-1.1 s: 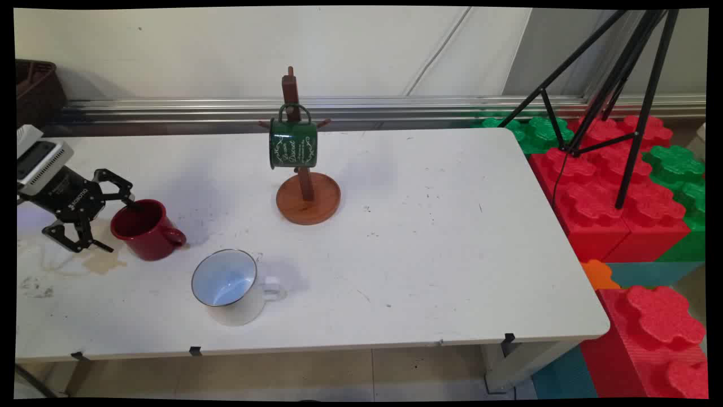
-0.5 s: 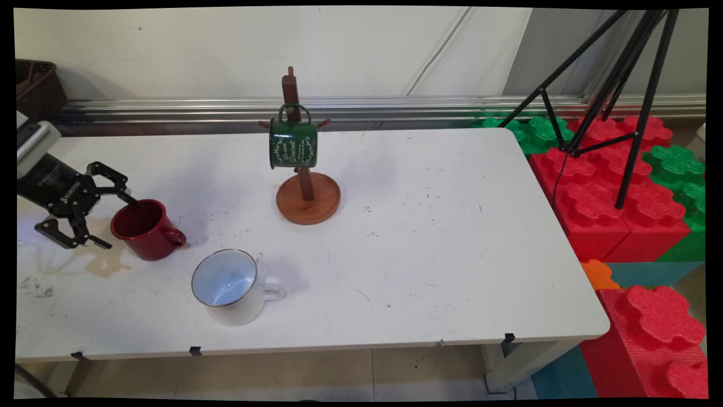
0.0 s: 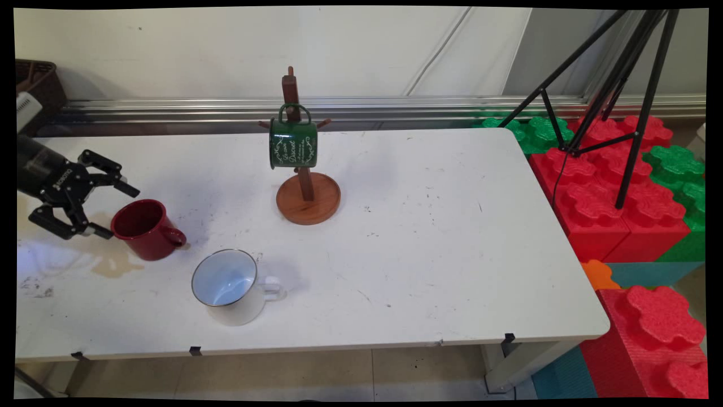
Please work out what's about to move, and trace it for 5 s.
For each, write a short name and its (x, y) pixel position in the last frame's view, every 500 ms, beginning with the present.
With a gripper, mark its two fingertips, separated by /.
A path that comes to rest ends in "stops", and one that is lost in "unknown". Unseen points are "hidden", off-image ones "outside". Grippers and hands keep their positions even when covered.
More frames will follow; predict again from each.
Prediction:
black two-finger gripper: (138, 193)/(111, 235) (149, 174)/(127, 212) (172, 160)/(153, 193) (197, 147)/(181, 176) (223, 135)/(210, 159) (254, 137)/(246, 160) (276, 141)/(268, 162) (290, 143)/(285, 162) (299, 146)/(298, 157) stops

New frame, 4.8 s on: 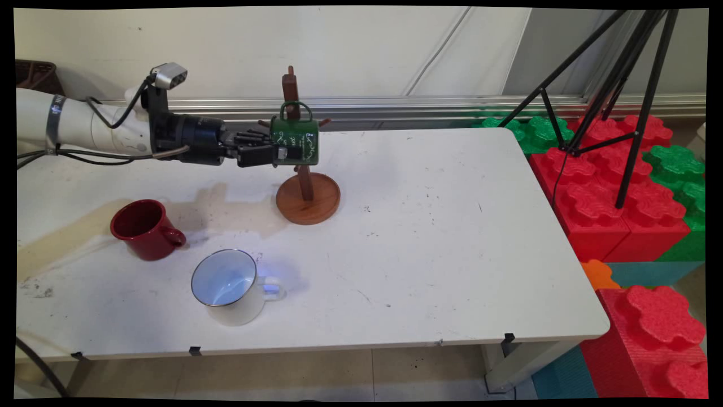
green patterned mug: (295, 140) (292, 141) (277, 151) (249, 161) (221, 165) (196, 167) (180, 164) (170, 159) (163, 162) (158, 167) (155, 172)
black two-finger gripper: (300, 148)/(303, 153) (297, 151)/(298, 156) (282, 163)/(280, 168) (251, 177)/(249, 182) (222, 183)/(220, 188) (197, 185)/(195, 191) (182, 180)/(179, 186) (170, 175)/(167, 181) (160, 178)/(158, 183) (154, 183)/(152, 187) (150, 187)/(148, 191)

